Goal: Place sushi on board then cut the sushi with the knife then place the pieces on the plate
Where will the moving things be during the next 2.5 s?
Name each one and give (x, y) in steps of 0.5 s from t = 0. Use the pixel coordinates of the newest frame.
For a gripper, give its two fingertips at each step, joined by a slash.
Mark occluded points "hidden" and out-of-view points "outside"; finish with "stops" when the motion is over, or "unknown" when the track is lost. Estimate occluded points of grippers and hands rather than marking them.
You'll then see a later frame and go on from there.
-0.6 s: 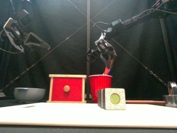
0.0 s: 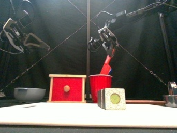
red plastic knife: (106, 70) (104, 55) (101, 49) (100, 53) stops
robot's left gripper: (45, 46)/(45, 46) (46, 43)/(46, 43) (49, 36)/(49, 34) (56, 39)/(53, 27) (70, 53)/(68, 42) (76, 57)/(75, 48)
robot's right gripper: (109, 51)/(110, 51) (113, 35)/(114, 36) (118, 38)/(118, 39) (123, 42)/(123, 43) (124, 40)/(123, 41) (125, 43)/(124, 44)

